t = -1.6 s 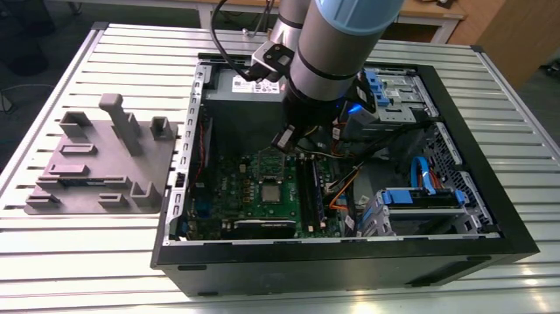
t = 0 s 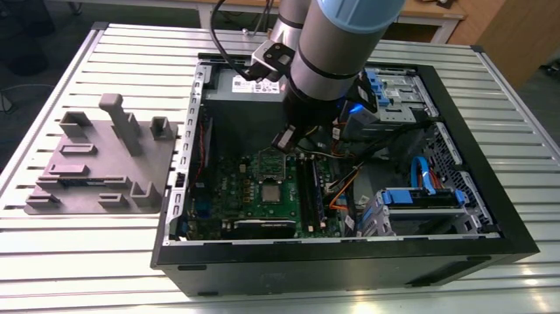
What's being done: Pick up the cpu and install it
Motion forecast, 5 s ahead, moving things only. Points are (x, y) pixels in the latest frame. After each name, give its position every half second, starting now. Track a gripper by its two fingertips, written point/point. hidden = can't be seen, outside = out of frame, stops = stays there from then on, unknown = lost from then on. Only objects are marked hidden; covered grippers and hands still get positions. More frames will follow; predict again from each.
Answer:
gripper: (291, 145)/(291, 145) (291, 146)/(291, 146) (291, 148)/(291, 148) (291, 150)/(291, 150) (291, 151)/(291, 151) (291, 152)/(291, 152) (291, 153)/(291, 153) (291, 155)/(291, 155) stops

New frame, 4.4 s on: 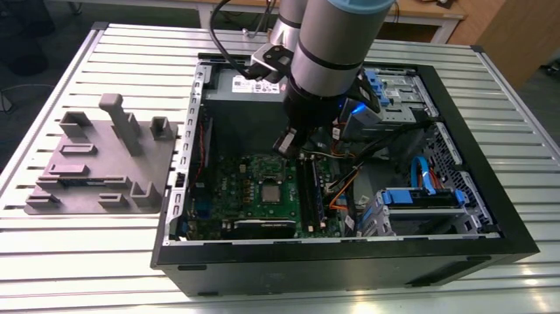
metal CPU socket load plate: (270, 168) (270, 169) (270, 169) (270, 170) (270, 171) (270, 172) (270, 172) (270, 173) (271, 183) (271, 194) (271, 194)

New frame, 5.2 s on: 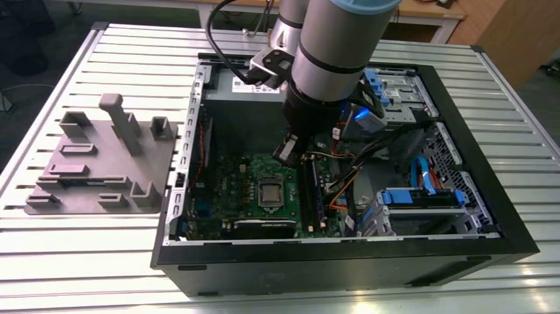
gripper: (292, 164)/(292, 164) (292, 164)/(292, 164) (292, 168)/(292, 168) (292, 173)/(292, 173) (292, 174)/(292, 174) (292, 174)/(292, 174) (292, 174)/(292, 174) (292, 175)/(292, 175) (291, 172)/(291, 173) (290, 169)/(290, 169) (289, 168)/(289, 168)

